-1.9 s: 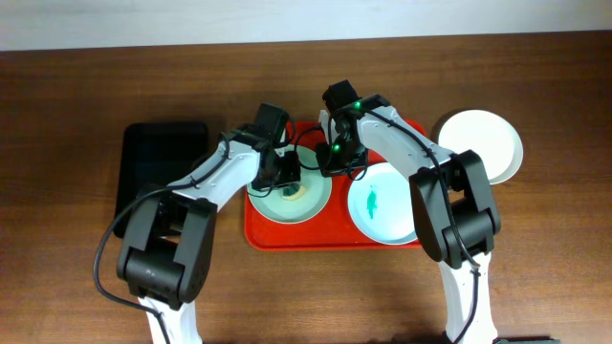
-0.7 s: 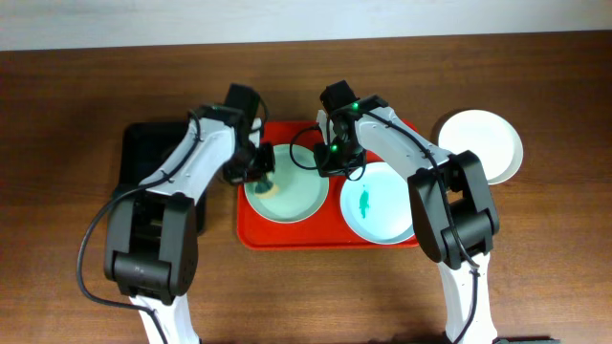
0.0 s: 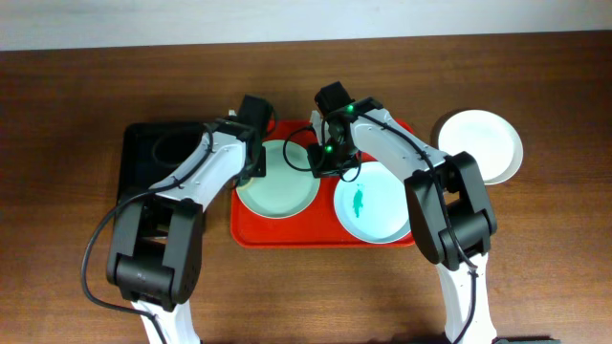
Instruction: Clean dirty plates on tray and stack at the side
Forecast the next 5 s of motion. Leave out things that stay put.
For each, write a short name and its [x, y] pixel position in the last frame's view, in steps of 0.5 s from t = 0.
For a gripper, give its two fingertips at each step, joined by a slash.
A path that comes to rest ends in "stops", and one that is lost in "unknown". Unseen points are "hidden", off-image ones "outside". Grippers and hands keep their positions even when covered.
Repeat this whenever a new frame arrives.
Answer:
green and yellow sponge: [246, 177] [234, 140] [206, 146] [178, 151] [150, 156] [150, 155] [150, 154] [196, 166] [272, 186] [259, 189] [250, 188]
pale green plate: [278, 179] [286, 180] [293, 170] [300, 161] [307, 151] [436, 129] [481, 140] [482, 144] stops
robot's left gripper: [238, 168]/[238, 168] [230, 127]/[230, 127] [143, 145]/[143, 145] [144, 146]/[144, 146] [144, 146]/[144, 146] [144, 145]/[144, 145] [144, 144]/[144, 144] [164, 140]/[164, 140] [275, 171]/[275, 171] [258, 180]/[258, 180] [248, 179]/[248, 179]
robot's right gripper: [317, 175]/[318, 175] [324, 172]/[324, 172] [337, 131]/[337, 131] [329, 102]/[329, 102] [345, 124]/[345, 124] [509, 141]/[509, 142] [515, 158]/[516, 158] [495, 145]/[530, 169] [394, 141]/[435, 144] [388, 184]/[419, 173] [388, 187]/[413, 177]

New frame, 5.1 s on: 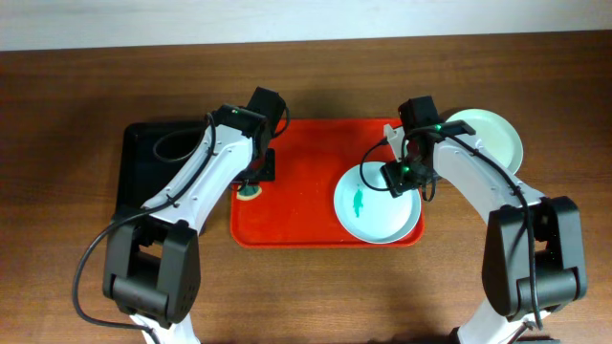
green and yellow sponge: [250, 188] [250, 188] [250, 188] [258, 185] [286, 187] [306, 193] [310, 191] [307, 180] [302, 185] [297, 184] [303, 184]
light blue plate: [377, 203] [361, 203] [355, 203] [351, 203] [334, 195] [322, 190] [320, 191] [315, 192] stops
robot's left gripper: [248, 179]/[248, 179] [248, 179]/[248, 179] [248, 179]/[248, 179] [253, 177]/[253, 177] [284, 176]/[284, 176] [314, 181]/[314, 181] [310, 188]/[310, 188] [284, 171]/[284, 171] [302, 187]/[302, 187] [274, 173]/[274, 173] [317, 178]/[317, 178]
robot's right gripper: [390, 187]/[415, 176] [384, 201]/[408, 192] [381, 208]/[404, 204] [384, 202]/[395, 202] [373, 191]/[374, 191] [360, 189]/[360, 189] [359, 188]/[359, 188] [354, 191]/[354, 191] stops

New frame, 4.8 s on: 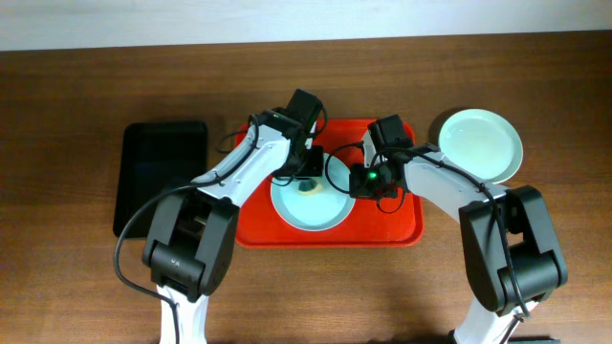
green and yellow sponge: [309, 183] [290, 184] [282, 176] [280, 182] [268, 185] [192, 148] [166, 151] [163, 152] [165, 154] [167, 155] [173, 177]
light blue plate: [313, 191] [311, 190] [312, 192] [311, 192] [313, 187] [326, 151] [330, 133] [383, 122] [435, 127] [475, 142] [481, 144]
robot's left gripper: [312, 175]/[312, 175] [301, 176]/[301, 176] [276, 168]/[276, 168] [297, 192]/[297, 192] [268, 172]/[268, 172] [186, 137]/[186, 137] [155, 142]/[155, 142] [156, 143]/[156, 143] [156, 143]/[156, 143] [158, 142]/[158, 142] [168, 172]/[169, 172]
robot's right gripper: [353, 190]/[353, 190] [353, 190]/[353, 190] [352, 191]/[352, 191] [353, 190]/[353, 190] [352, 190]/[353, 190] [365, 131]/[366, 131] [349, 104]/[349, 103] [406, 121]/[406, 121] [518, 160]/[518, 160] [499, 148]/[528, 175] [458, 105]/[502, 120]

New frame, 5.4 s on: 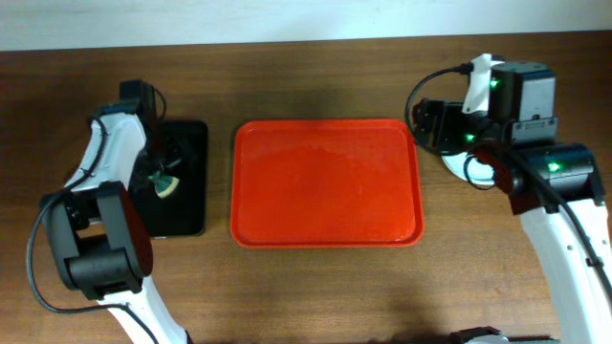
robot's left gripper: [152, 184]/[188, 161] [134, 161]/[179, 133] [161, 224]/[210, 207] [157, 231]/[206, 215] [157, 231]/[206, 215] [157, 231]/[206, 215] [157, 231]/[206, 215] [157, 231]/[206, 215] [157, 231]/[206, 215] [158, 238]/[207, 221] [168, 218]/[221, 225]
robot's right gripper: [414, 112]/[467, 114] [404, 169]/[462, 163] [405, 189]/[460, 182] [387, 186]/[439, 179] [442, 186]/[496, 192] [444, 211]/[492, 215] [434, 204]/[479, 205] stops

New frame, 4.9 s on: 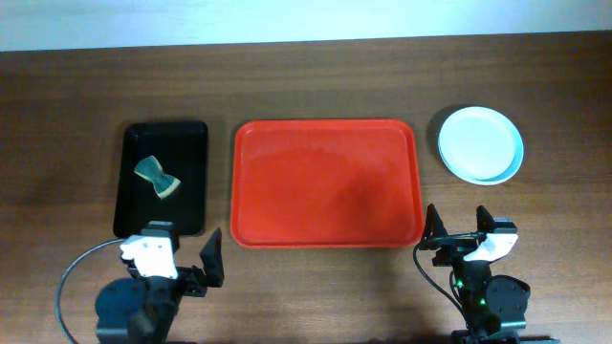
robot's left gripper: [165, 227]/[218, 230] [170, 206]/[224, 216] [169, 208]/[223, 218] [169, 214]/[221, 220] [166, 215]/[218, 220] [162, 216]/[214, 219] [154, 218]/[207, 218] [146, 222]/[198, 215] stops

